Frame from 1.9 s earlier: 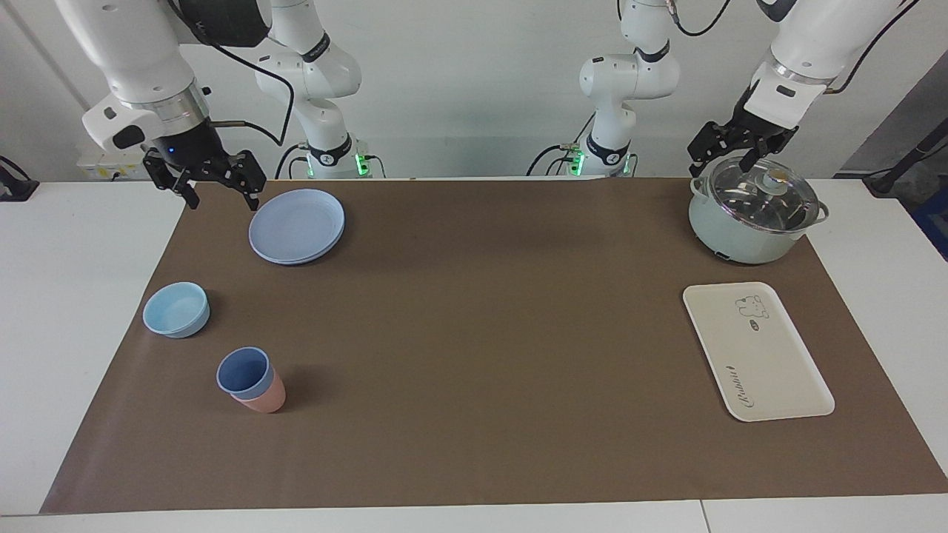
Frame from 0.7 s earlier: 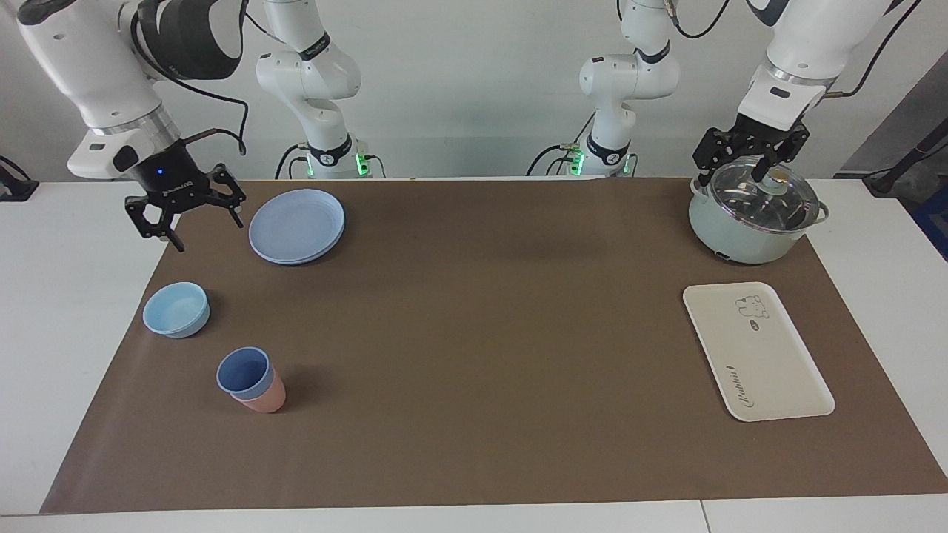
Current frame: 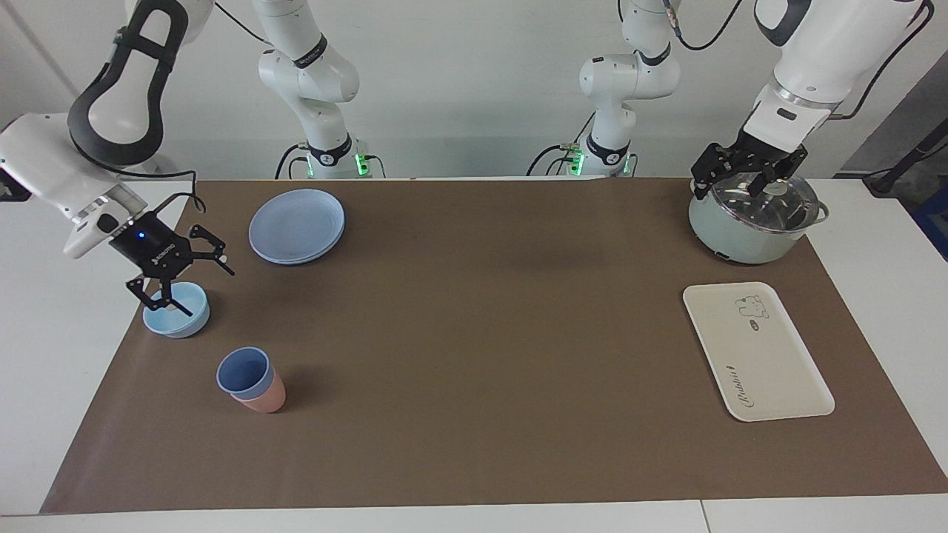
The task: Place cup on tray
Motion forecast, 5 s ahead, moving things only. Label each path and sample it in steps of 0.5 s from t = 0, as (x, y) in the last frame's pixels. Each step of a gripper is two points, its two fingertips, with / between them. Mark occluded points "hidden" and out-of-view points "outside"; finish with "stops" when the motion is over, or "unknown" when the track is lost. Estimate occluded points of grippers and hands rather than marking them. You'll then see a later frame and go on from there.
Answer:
blue cup: (250, 378) (250, 378) (250, 378) (250, 378) (251, 378) (252, 378) (253, 379) (253, 380) (252, 381) (280, 325) (367, 296)
pink cup: (258, 386) (258, 386) (258, 386) (258, 386) (258, 386) (258, 386) (260, 386) (261, 388) (258, 389) (281, 337) (361, 306)
robot's left gripper: (701, 195)/(751, 192) (699, 197)/(748, 196) (703, 200)/(752, 198) (703, 203)/(753, 202) (701, 207)/(751, 206) (703, 209)/(753, 209) (702, 212)/(752, 212) (701, 213)/(752, 213) (675, 222)/(722, 227) (593, 262)/(635, 270) (526, 287)/(563, 294)
robot's right gripper: (193, 314)/(232, 277) (199, 351)/(234, 312) (212, 374)/(246, 334) (232, 384)/(265, 344) (229, 390)/(263, 351) (241, 401)/(277, 362) (252, 408)/(285, 371) (252, 410)/(284, 375) (251, 413)/(282, 379) (270, 364)/(301, 327) (353, 332)/(374, 296)

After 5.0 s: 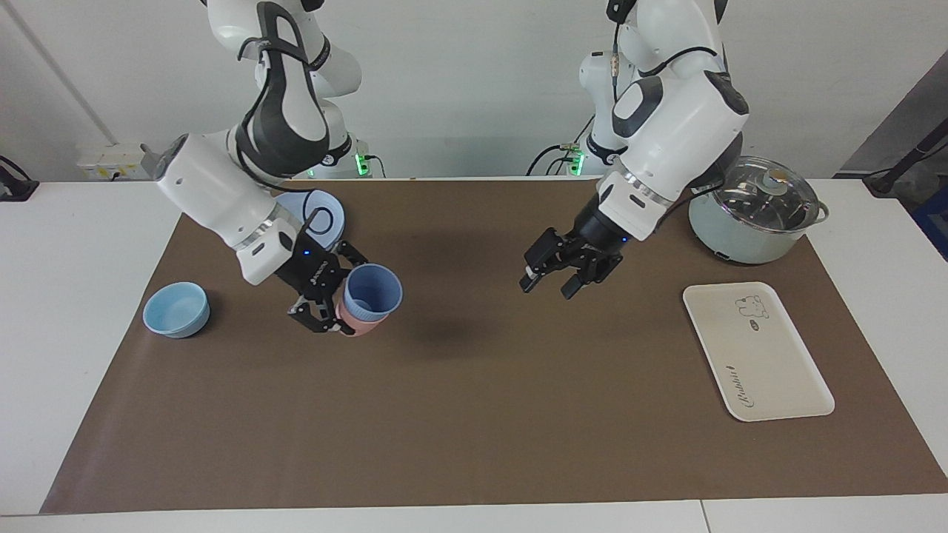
blue cup: (367, 296) (405, 275) (417, 269) (419, 267) (425, 261) (512, 261) (724, 302) (799, 331) (780, 345) stops
pink cup: (361, 306) (395, 288) (405, 282) (407, 280) (408, 280) (404, 279) (358, 296) (287, 329) (282, 355) (285, 363) (288, 362)
robot's left gripper: (526, 287)/(563, 294) (454, 283)/(491, 292) (436, 271)/(473, 282) (440, 269)/(448, 271) (444, 267)/(447, 268) (540, 257)/(542, 257) (757, 288)/(759, 287) (831, 320)/(833, 320) (802, 339)/(804, 338) (791, 335)/(814, 328) (774, 284)/(819, 279)
robot's right gripper: (353, 332)/(374, 296) (396, 306)/(413, 271) (398, 305)/(414, 270) (398, 304)/(414, 270) (400, 303)/(416, 268) (397, 304)/(413, 270) (348, 321)/(373, 286) (275, 359)/(307, 322) (274, 384)/(301, 349) (283, 387)/(307, 352) (286, 383)/(310, 350)

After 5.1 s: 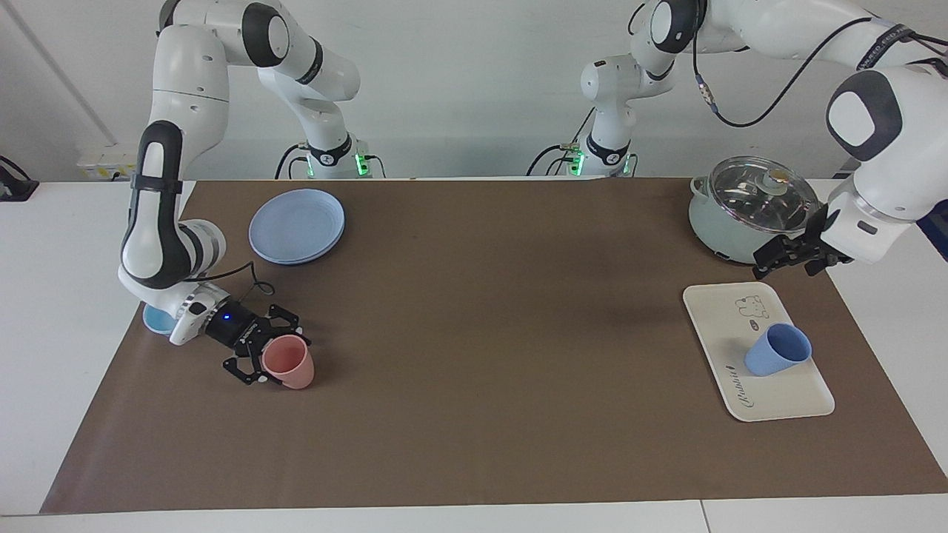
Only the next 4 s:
robot's left gripper: (760, 274)/(808, 270) (740, 209)/(795, 208) (713, 191)/(765, 190) (717, 194)/(770, 194) stops
robot's right gripper: (284, 383)/(310, 348) (283, 379)/(310, 340) (269, 364)/(298, 324) (233, 314)/(267, 273) (227, 282)/(275, 251) (227, 239)/(282, 236) (186, 165)/(241, 171) (188, 164)/(241, 170) (180, 176)/(233, 181)

